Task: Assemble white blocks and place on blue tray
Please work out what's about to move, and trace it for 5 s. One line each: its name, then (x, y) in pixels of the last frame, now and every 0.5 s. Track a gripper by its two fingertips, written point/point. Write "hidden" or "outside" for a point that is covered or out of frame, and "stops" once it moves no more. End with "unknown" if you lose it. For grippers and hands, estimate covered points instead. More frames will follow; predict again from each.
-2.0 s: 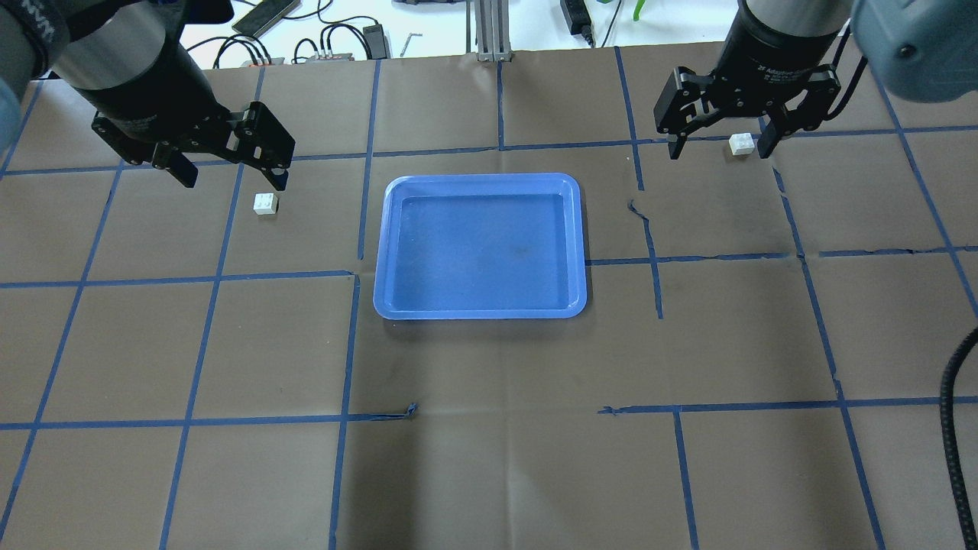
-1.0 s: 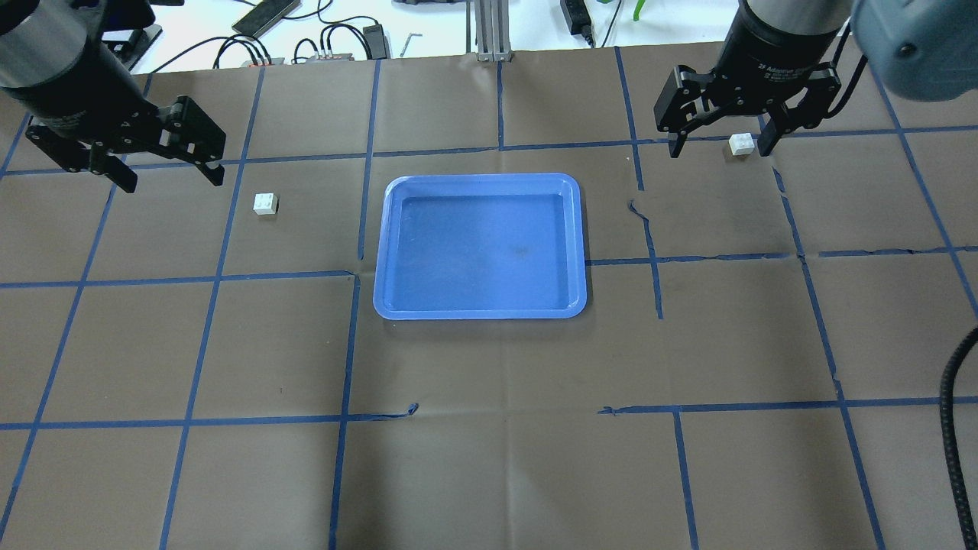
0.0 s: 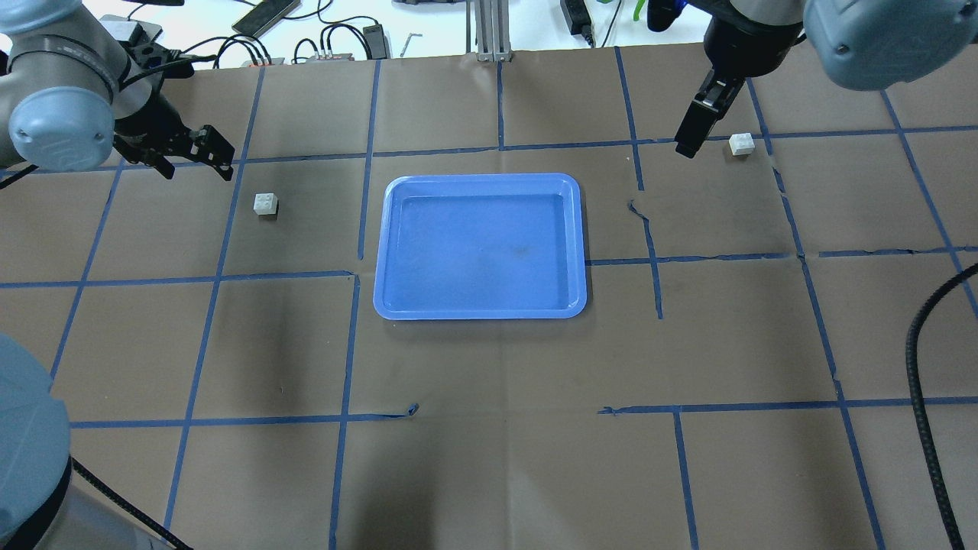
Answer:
white block: (266, 203) (266, 203) (266, 203) (266, 203) (271, 200) (291, 186) (350, 185) (419, 208) (462, 240) (471, 257) (474, 264)
white block: (741, 144) (741, 144) (741, 144) (741, 144) (741, 144) (741, 144) (741, 144) (743, 141) (748, 131) (753, 116) (749, 112)
robot's left gripper: (175, 176)/(228, 176) (201, 192)/(251, 189) (220, 199)/(267, 196) (239, 206)/(281, 204) (257, 210)/(276, 210) (280, 194)/(298, 196) (373, 185)/(390, 193) (437, 203)/(444, 220) (461, 240)/(461, 258) (470, 254)/(469, 272) (472, 254)/(472, 273)
robot's right gripper: (686, 151)/(720, 101) (735, 103)/(738, 50) (786, 86)/(772, 39) (780, 121)/(765, 78) (762, 145)/(745, 105) (757, 159)/(739, 120) (753, 162)/(737, 127) (748, 154)/(738, 133) (754, 136)/(747, 120) (762, 115)/(755, 98) (751, 123)/(744, 105)

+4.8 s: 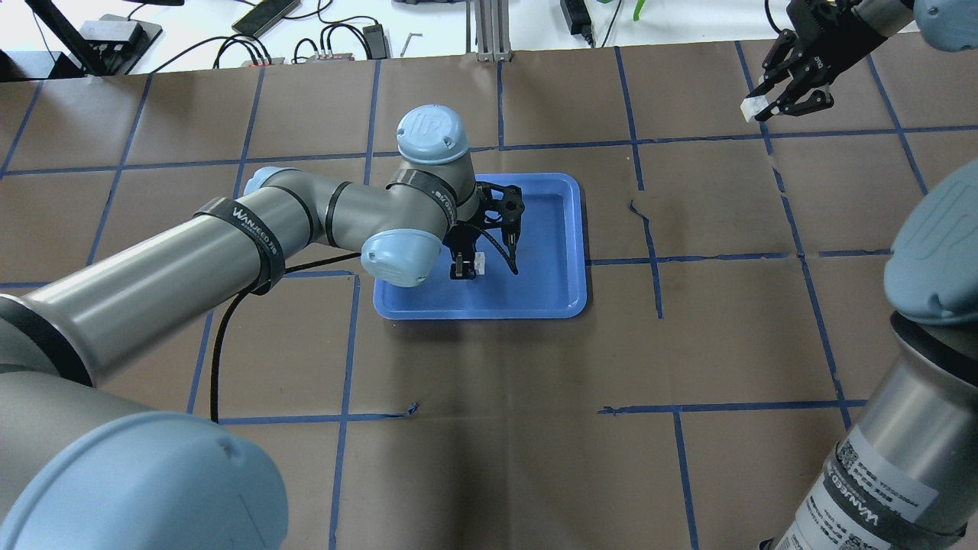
white block: (755, 108) (743, 116) (724, 134) (661, 158) (597, 182) (552, 208) (520, 234) (495, 254) (497, 254) (498, 259) (496, 263)
robot's left gripper: (472, 255)/(471, 273) (471, 239)/(471, 277) (434, 211)/(436, 252) (349, 203)/(356, 247) (298, 208)/(314, 254) (256, 197)/(306, 226) (227, 200)/(301, 200) (219, 199)/(298, 190) stops
robot's right gripper: (758, 117)/(751, 100) (742, 130)/(735, 113) (728, 144)/(721, 126) (672, 162)/(666, 144) (598, 189)/(594, 170) (543, 224)/(540, 204) (503, 261)/(502, 241) (495, 262)/(494, 243) (499, 263)/(498, 244) (498, 270)/(498, 251) (496, 275)/(495, 256)

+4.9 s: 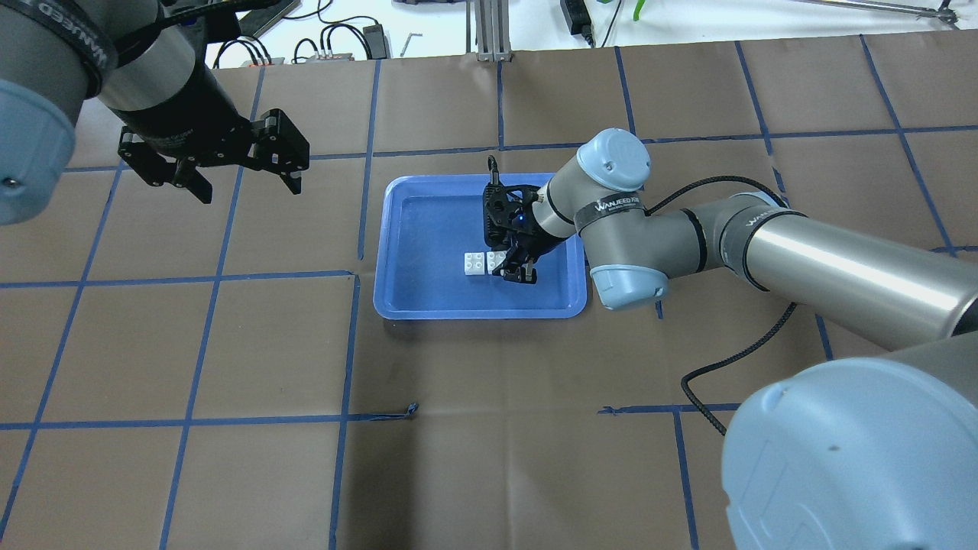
robot's right gripper: (496, 274)/(496, 256) (494, 274)/(494, 255) (495, 273)/(494, 254) (494, 273)/(494, 255) (495, 278)/(494, 249) (494, 277)/(494, 247) (493, 273)/(493, 242) (495, 263)/(499, 216) (517, 229)/(535, 183) (588, 170)/(624, 130) (657, 153)/(723, 135)

